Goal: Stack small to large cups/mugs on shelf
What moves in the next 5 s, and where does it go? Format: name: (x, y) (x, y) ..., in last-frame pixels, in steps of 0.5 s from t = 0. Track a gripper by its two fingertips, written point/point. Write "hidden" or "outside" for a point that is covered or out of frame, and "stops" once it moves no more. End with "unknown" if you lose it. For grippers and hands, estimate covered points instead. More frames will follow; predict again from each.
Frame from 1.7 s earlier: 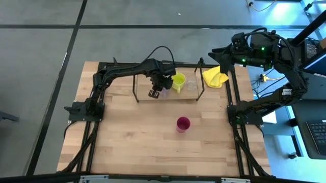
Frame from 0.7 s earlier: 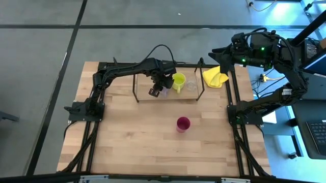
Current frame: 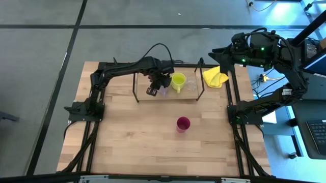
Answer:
robot's left gripper: (160, 84)/(159, 87) (155, 75)/(155, 78) (153, 76)/(154, 79) (154, 78)/(155, 81) (148, 75)/(149, 78) (145, 75)/(145, 79) (144, 82)/(144, 87) (142, 86)/(142, 90) (158, 97)/(156, 101) (173, 115)/(170, 118) (179, 127)/(176, 130)
robot's right gripper: (209, 54)/(212, 51) (209, 54)/(212, 51) (209, 54)/(212, 51) (209, 54)/(212, 51) (209, 54)/(212, 50) (205, 69)/(208, 66) (194, 104)/(196, 99) (192, 116)/(195, 111) (184, 89)/(187, 84) (192, 58)/(196, 54) (204, 50)/(208, 46)

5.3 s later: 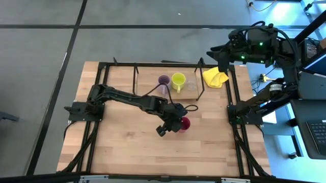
pink cup: (183, 125) (183, 125) (181, 125) (181, 124) (178, 119) hidden (149, 85) stops
robot's left gripper: (181, 126)/(178, 129) (181, 125)/(178, 127) (178, 125)/(175, 128) (178, 124)/(175, 126) (173, 121)/(172, 121) (152, 103)/(152, 103) (148, 89)/(148, 89) (149, 87)/(149, 87) (148, 84)/(148, 84) (147, 87)/(147, 87) (150, 86)/(150, 86)

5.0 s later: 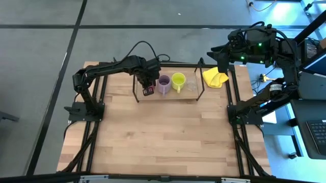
robot's left gripper: (150, 86)/(150, 86) (149, 85)/(149, 86) (149, 85)/(149, 85) (148, 85)/(148, 86) (148, 83)/(148, 84) (148, 83)/(149, 84) (147, 83)/(147, 85) (143, 76)/(144, 78) (130, 69)/(130, 71) (131, 82)/(130, 84) (117, 84)/(117, 85)
robot's right gripper: (207, 54)/(211, 50) (207, 54)/(211, 50) (207, 54)/(211, 50) (207, 54)/(211, 50) (207, 54)/(211, 50) (207, 53)/(211, 49) (207, 53)/(211, 49) (208, 52)/(212, 48) (207, 75)/(205, 69) (207, 88)/(203, 81) (221, 94)/(217, 87)

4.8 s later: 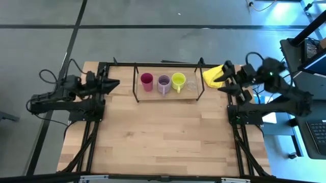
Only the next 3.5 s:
robot's left gripper: (121, 81)/(121, 82) (121, 90)/(121, 91) (128, 102)/(128, 104) (128, 105)/(128, 107) stops
robot's right gripper: (216, 89)/(212, 81) (222, 100)/(219, 92) (221, 108)/(217, 101) (210, 116)/(207, 111) stops

